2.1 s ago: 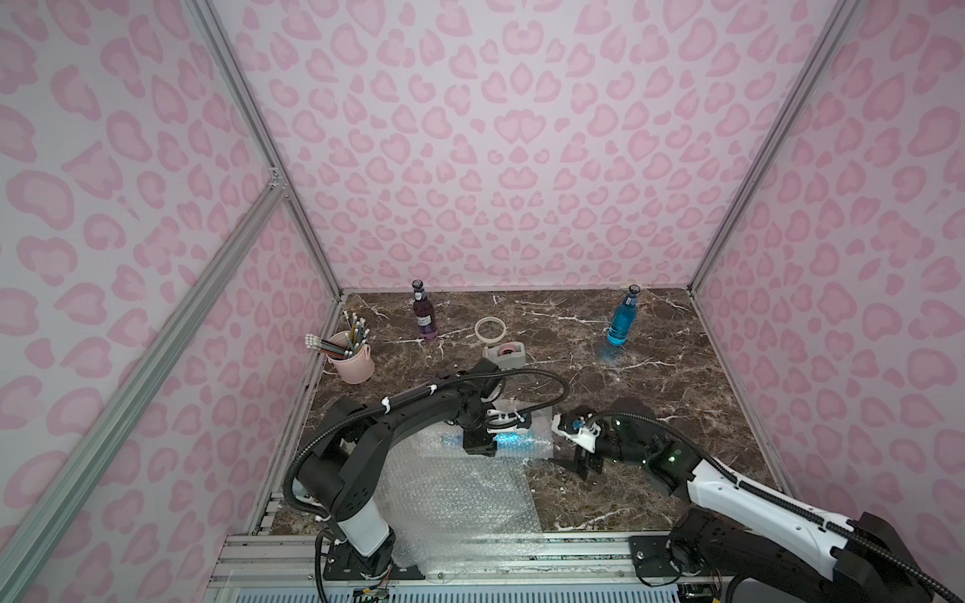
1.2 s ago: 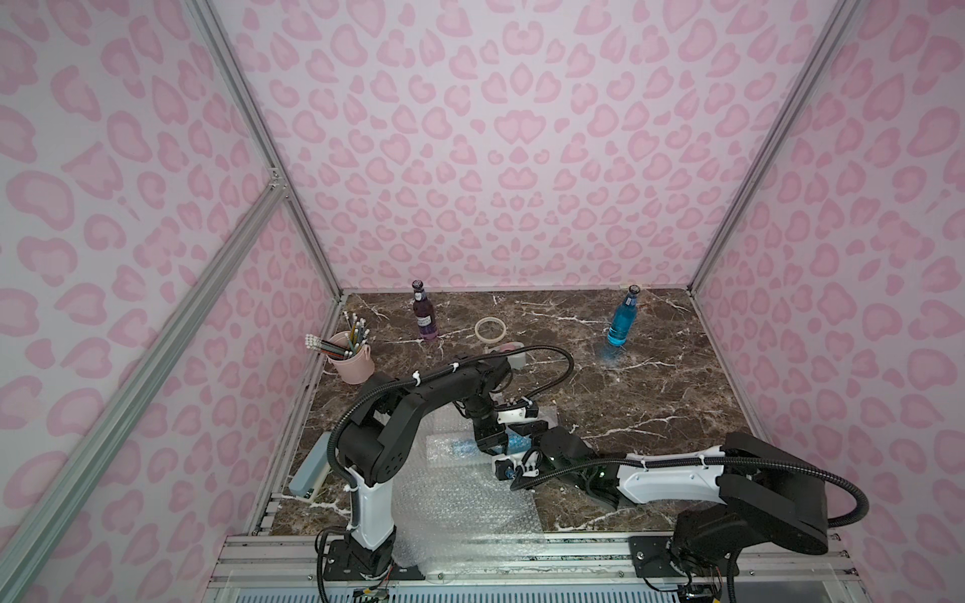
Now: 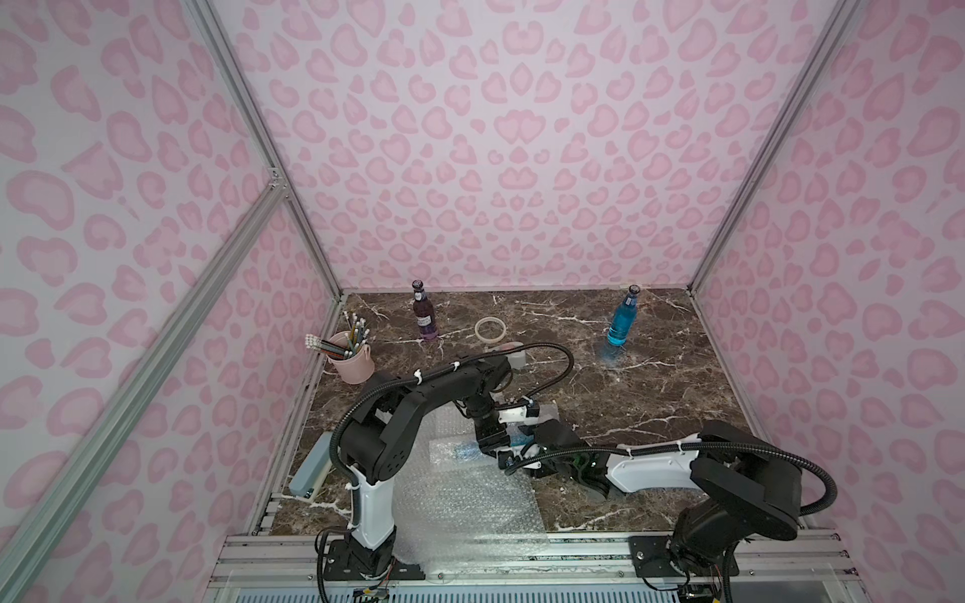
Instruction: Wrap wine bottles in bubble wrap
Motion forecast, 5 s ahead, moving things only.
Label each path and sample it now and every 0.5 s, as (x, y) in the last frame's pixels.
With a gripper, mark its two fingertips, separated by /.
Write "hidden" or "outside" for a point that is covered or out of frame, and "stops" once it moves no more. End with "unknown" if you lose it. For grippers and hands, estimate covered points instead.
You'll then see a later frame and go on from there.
bubble-wrapped blue bottle: (495, 446) (495, 448) (501, 443) (507, 437) (512, 432) (514, 426) stops
robot's left gripper: (502, 443)/(506, 462) (492, 418)/(498, 450) (462, 423)/(470, 460) (487, 415)/(486, 453) (500, 408)/(498, 436) (501, 407)/(500, 431) (503, 409)/(504, 433) (502, 394)/(508, 423) (491, 365)/(509, 391) (500, 346)/(513, 369) (507, 346)/(516, 364)
robot's right gripper: (522, 451)/(522, 427) (523, 454)/(522, 433) (527, 448)/(529, 428) (529, 441)/(533, 426) (530, 444)/(536, 426) (540, 437)/(549, 416) (564, 412)/(581, 393) (573, 404)/(595, 386) (573, 390)/(597, 374) stops

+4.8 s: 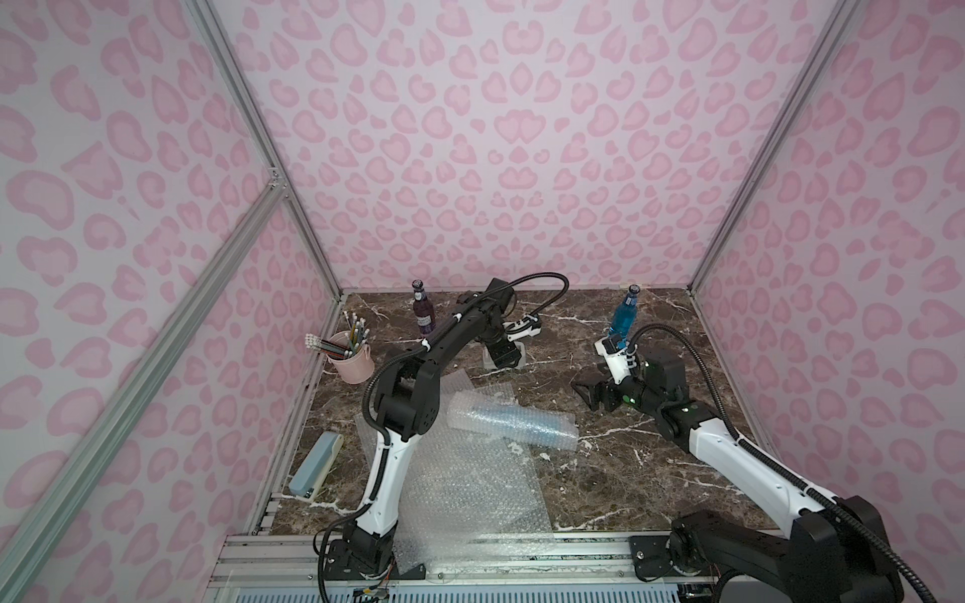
grey tape dispenser: (505, 356) (505, 356) (508, 357) (520, 365) (531, 374) (538, 378) stops
robot's left gripper: (507, 346)/(516, 366) (506, 346)/(514, 363) (508, 347)/(516, 361) (511, 350)/(527, 358) (523, 363)/(542, 367) (529, 367)/(554, 370) (517, 367)/(541, 368) (524, 376)/(539, 375) (529, 380)/(541, 378) stops
robot's right gripper: (572, 384)/(596, 367) (577, 385)/(602, 369) (577, 388)/(601, 372) (575, 387)/(599, 375) (577, 386)/(601, 375) (578, 386)/(601, 376) (572, 380)/(591, 373) (547, 371)/(561, 369) (544, 379)/(554, 378) stops

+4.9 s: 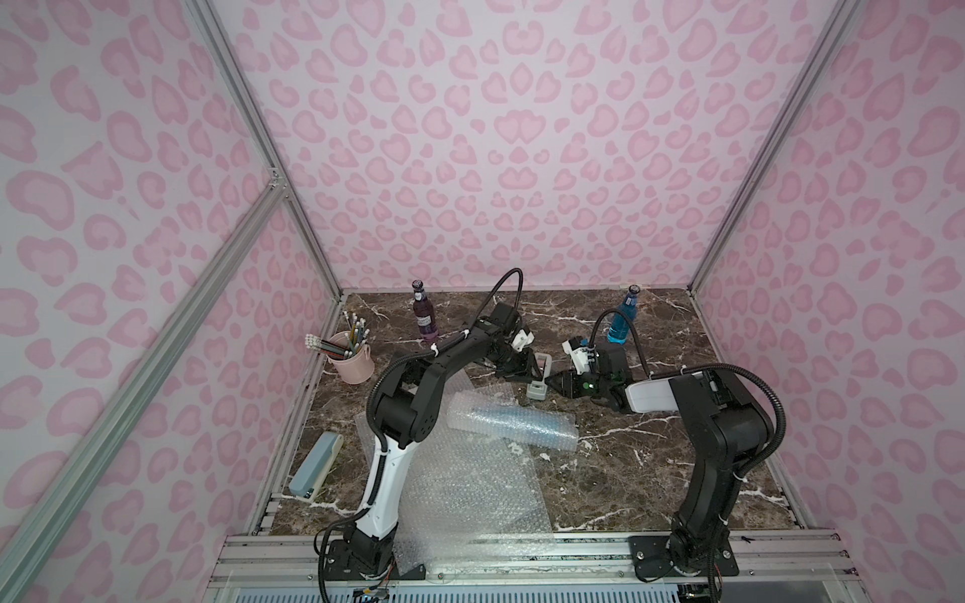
robot's left gripper: (533, 381)/(542, 379) (539, 381)/(546, 379) (538, 382)/(543, 380) (540, 381)/(541, 381) (542, 371)/(543, 371) (539, 396)/(539, 396) (534, 400)/(535, 400) (525, 399)/(526, 399) (514, 375)/(514, 375) (479, 386)/(479, 386) (466, 392)/(467, 392)
robot's right gripper: (547, 381)/(554, 380) (546, 382)/(552, 381) (545, 384)/(551, 382) (545, 384)/(550, 382) (545, 382)/(550, 382) (545, 381)/(550, 380) (545, 380)/(550, 380) (551, 375)/(558, 374) (544, 386)/(560, 378) (527, 407)/(540, 395) (516, 417)/(522, 405)

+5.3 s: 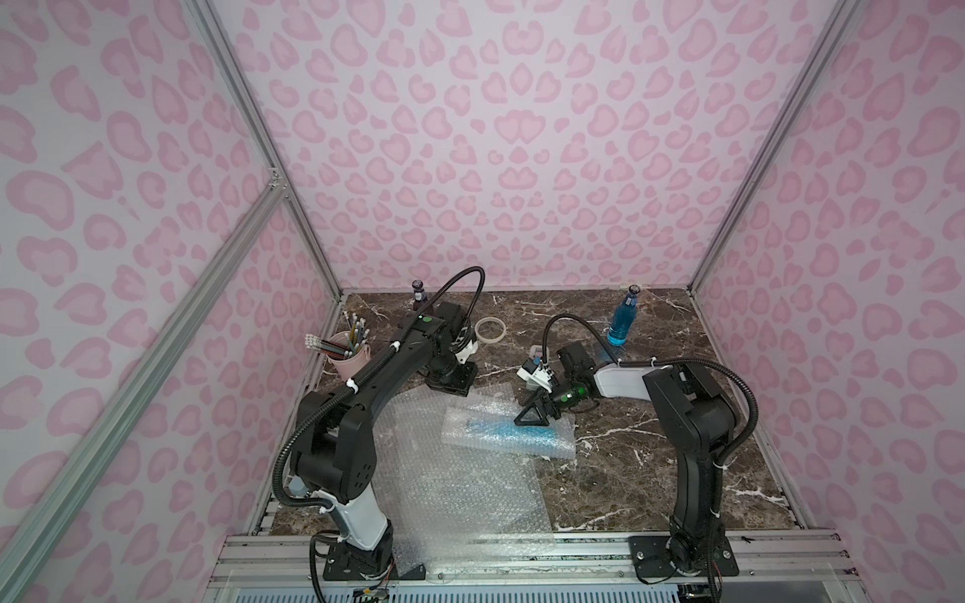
bubble-wrapped blue bottle: (510, 431) (510, 430) (510, 433) (508, 440) (507, 445) (506, 445) (506, 446) (505, 448) (506, 454) stops
bubble wrap sheet: (455, 475) (455, 475) (455, 475) (455, 475) (455, 475) (455, 475) (455, 475) (455, 475) (455, 472) (454, 460) (452, 452)
robot's left gripper: (466, 394)/(467, 394) (468, 396)/(469, 396) (471, 396)/(471, 396) (477, 395)/(478, 395) (499, 410)/(499, 410) (503, 429)/(504, 429) (501, 435)/(502, 435) (499, 443)/(500, 442) (496, 455)/(497, 455) (494, 450)/(495, 450) (494, 448)/(496, 447)
robot's right gripper: (515, 423)/(520, 412) (515, 434)/(519, 420) (513, 440)/(517, 425) (511, 440)/(514, 428) (510, 445)/(513, 435) (510, 446)/(512, 435) (510, 446)/(512, 435) (510, 448)/(512, 435) (513, 441)/(518, 420) (498, 441)/(503, 426) (500, 433)/(504, 426)

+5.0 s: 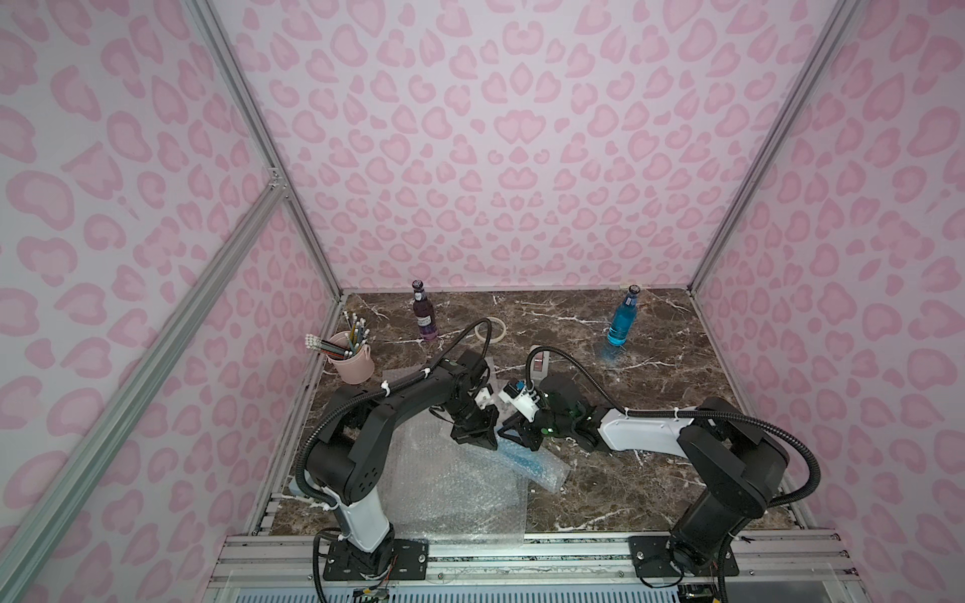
bubble-wrapped blue bottle: (511, 454) (511, 454) (511, 454) (511, 454) (511, 454) (513, 453) (513, 451) (531, 441) (589, 418) (644, 397) (672, 385)
robot's left gripper: (494, 448)/(496, 447) (485, 448)/(492, 448) (465, 438)/(477, 438) (487, 448)/(493, 446) (491, 454)/(495, 453) (484, 450)/(490, 450) (449, 424)/(475, 425) (440, 412)/(469, 413) (444, 407)/(472, 408) (448, 397)/(476, 397) (444, 395)/(472, 396)
robot's right gripper: (500, 433)/(504, 426) (500, 433)/(504, 427) (500, 433)/(503, 427) (500, 433)/(504, 428) (500, 433)/(504, 427) (503, 435)/(515, 420) (492, 455)/(504, 435) (501, 450)/(509, 436) (537, 415)/(548, 404) (636, 391)/(655, 390) (667, 375)/(687, 375)

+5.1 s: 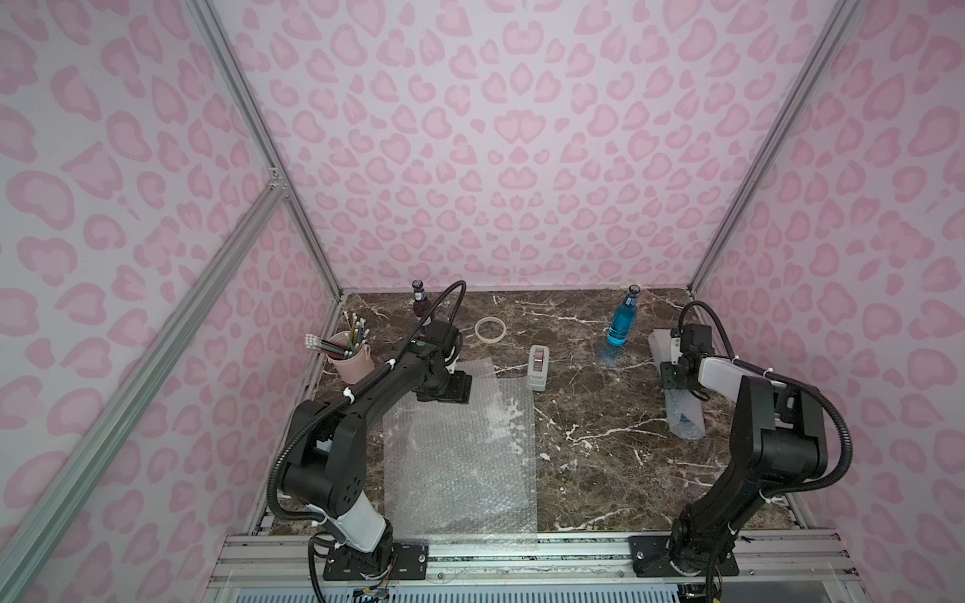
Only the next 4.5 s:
bubble wrap sheet: (460, 452) (460, 452) (461, 451) (463, 451) (472, 460) (480, 455) (470, 451) stops
robot's left gripper: (439, 397)/(468, 398) (439, 394)/(463, 395) (448, 398)/(456, 398) (448, 397)/(450, 397) (487, 411)/(489, 412) (499, 411)/(503, 411) (484, 394)/(491, 395) (471, 392)/(492, 392) (457, 378)/(482, 376) (432, 391)/(457, 386)
robot's right gripper: (667, 378)/(688, 378) (653, 353)/(687, 349) (606, 371)/(636, 363) (596, 378)/(623, 370) (595, 378)/(622, 370) (601, 372)/(629, 365) (624, 350)/(654, 348) (620, 307)/(649, 303) (619, 297)/(629, 294) (614, 291)/(625, 286)

